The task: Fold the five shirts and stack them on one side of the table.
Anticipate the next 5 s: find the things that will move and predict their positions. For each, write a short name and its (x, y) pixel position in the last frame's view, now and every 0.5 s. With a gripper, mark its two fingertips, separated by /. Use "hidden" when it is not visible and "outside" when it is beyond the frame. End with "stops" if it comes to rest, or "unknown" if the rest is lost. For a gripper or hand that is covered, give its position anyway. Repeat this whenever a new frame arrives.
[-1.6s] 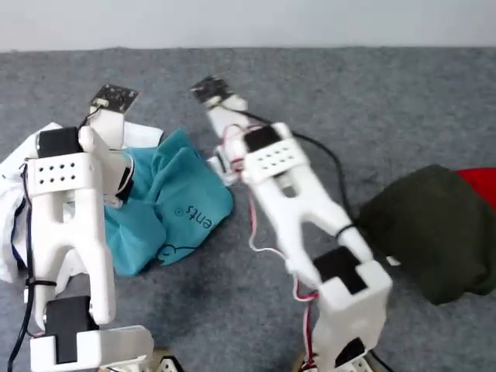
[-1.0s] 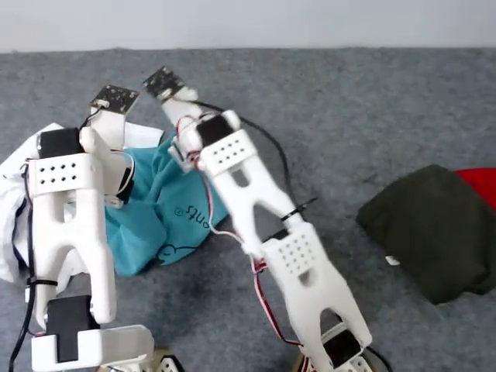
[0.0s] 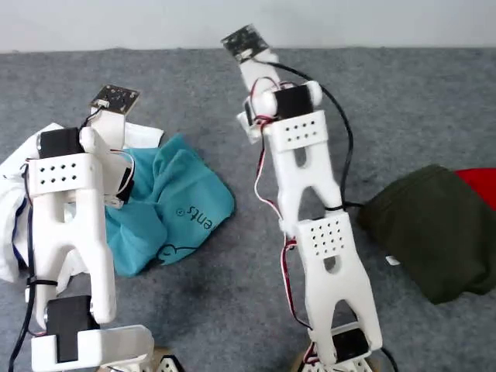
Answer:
teal printed shirt: (161, 203) (159, 206) (165, 210) (202, 220) (239, 229) (245, 230) stops
left gripper: (103, 208)/(109, 210) (103, 208)/(109, 210) (106, 208)/(113, 210) (123, 209)/(129, 211) (139, 209)/(146, 212) (142, 209)/(148, 212) (142, 209)/(148, 212) (142, 209)/(148, 212) (142, 209)/(148, 212) (141, 210)/(147, 213) (140, 214)/(146, 216)
right gripper: (260, 147)/(278, 139) (219, 187)/(231, 181) (197, 222)/(203, 217) (245, 235)/(252, 231) (294, 248)/(301, 244) (326, 203)/(336, 198) (314, 216)/(328, 209) (305, 222)/(321, 214) (304, 222)/(316, 216) (305, 224)/(312, 219) (305, 224)/(312, 219)

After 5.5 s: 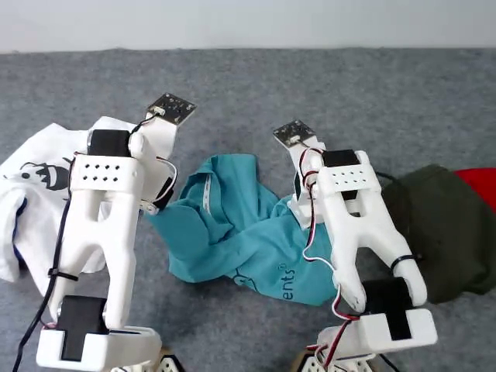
teal printed shirt: (245, 232) (245, 232) (245, 232) (245, 231) (246, 229) (250, 222) (236, 209) (218, 202) (202, 227) (195, 255) (219, 264)
left gripper: (140, 214)/(146, 216) (140, 214)/(146, 216) (140, 214)/(146, 216) (140, 214)/(146, 216) (140, 214)/(146, 216) (141, 212)/(147, 215) (98, 167)/(108, 170) (54, 124)/(68, 127) outside outside outside
right gripper: (305, 216)/(313, 212) (306, 218)/(317, 212) (306, 223)/(314, 218) (306, 220)/(314, 216) (309, 209)/(317, 205) (319, 192)/(327, 188) (341, 166)/(351, 162) (369, 144)/(383, 140) (395, 145)/(415, 144) (422, 152)/(443, 153) (436, 133)/(456, 134)

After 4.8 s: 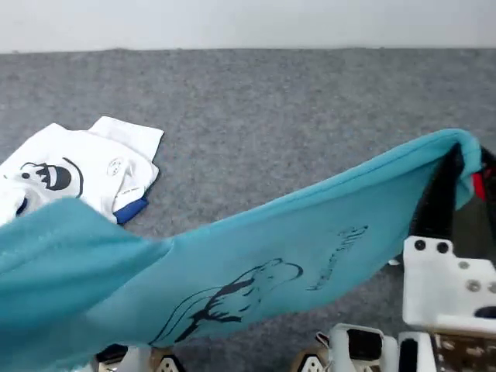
teal printed shirt: (198, 275) (251, 248) (280, 237) (274, 246) (273, 248) (273, 248) (268, 232) (259, 205) (242, 177) (233, 172) (236, 170)
left gripper: outside outside outside (163, 135)/(185, 141) (230, 167)/(247, 173) (240, 172)/(250, 176) (238, 136)/(246, 139) (221, 70)/(231, 74) (84, 46)/(105, 55) (25, 41)/(49, 52) (50, 20)/(70, 28)
right gripper: (457, 145)/(480, 146) (405, 116)/(421, 115) (365, 120)/(376, 117) (354, 167)/(363, 164) (357, 189)/(365, 186) (357, 190)/(365, 186) (367, 172)/(376, 169) (385, 141)/(396, 138) (437, 112)/(456, 113) (450, 102)/(473, 104) (432, 87)/(451, 88)

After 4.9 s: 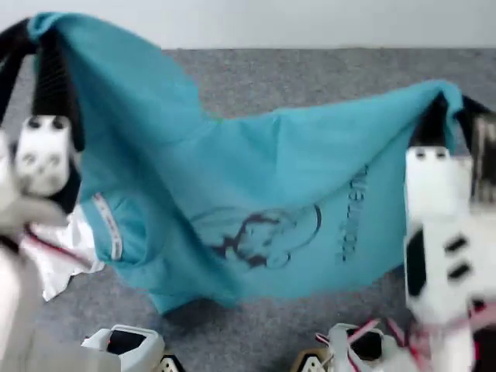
teal printed shirt: (233, 175) (252, 151) (240, 172) (239, 184) (236, 202) (238, 206) (239, 208) stops
left gripper: (29, 23)/(50, 33) (136, 6)/(149, 9) (160, 92)/(168, 95) (153, 120)/(160, 122) (150, 169)/(157, 171) (144, 207)/(151, 209) (142, 230)/(149, 233) (134, 239)/(141, 241) (138, 247)/(144, 249) (142, 253)/(153, 256) (140, 253)/(155, 258)
right gripper: (441, 95)/(462, 97) (395, 56)/(408, 54) (343, 115)/(351, 112) (343, 142)/(350, 139) (352, 170)/(360, 167) (356, 185)/(364, 182) (358, 193)/(367, 191) (359, 195)/(367, 193) (359, 195)/(367, 193) (358, 208)/(367, 206) (377, 208)/(389, 208)

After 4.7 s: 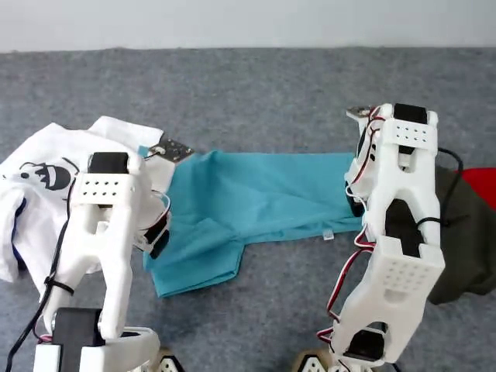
dark green folded shirt: (436, 231) (436, 231) (436, 231) (436, 231) (436, 231) (441, 229) (457, 227) stops
red folded shirt: (467, 211) (467, 211) (467, 211) hidden hidden hidden (473, 239) stops
left gripper: (141, 253)/(154, 258) (140, 253)/(155, 259) (138, 253)/(156, 259) (138, 253)/(156, 260) (138, 253)/(156, 260) (138, 253)/(156, 260) (138, 253)/(156, 260) (137, 245)/(156, 251) (137, 235)/(156, 240) (136, 228)/(157, 233) (137, 226)/(157, 231)
right gripper: (357, 216)/(367, 215) (391, 202)/(404, 203) (424, 188)/(442, 192) (436, 188)/(454, 192) (438, 194)/(451, 198) (450, 192)/(458, 196) (479, 193)/(486, 198) (481, 185)/(492, 191) (476, 174)/(491, 181) (395, 167)/(414, 169) (337, 163)/(357, 161)

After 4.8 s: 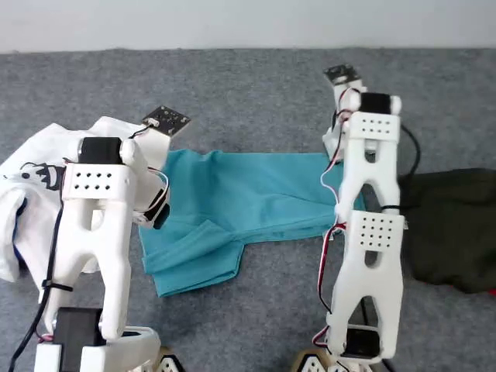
teal printed shirt: (238, 210) (241, 208) (245, 206) (248, 204) stops
left gripper: (136, 224)/(157, 229) (140, 228)/(157, 233) (144, 232)/(157, 236) (149, 236)/(157, 239) (149, 236)/(157, 239) (149, 236)/(157, 239) (149, 236)/(157, 239) (149, 236)/(157, 239) (152, 236)/(171, 242) (151, 211)/(171, 217) (155, 207)/(170, 212)
right gripper: (336, 164)/(357, 161) (340, 163)/(357, 161) (344, 163)/(357, 161) (348, 163)/(357, 160) (351, 184)/(362, 182) (354, 205)/(366, 204) (357, 224)/(370, 223) (361, 218)/(372, 218) (377, 228)/(391, 229) (370, 186)/(388, 187) (361, 180)/(375, 181)

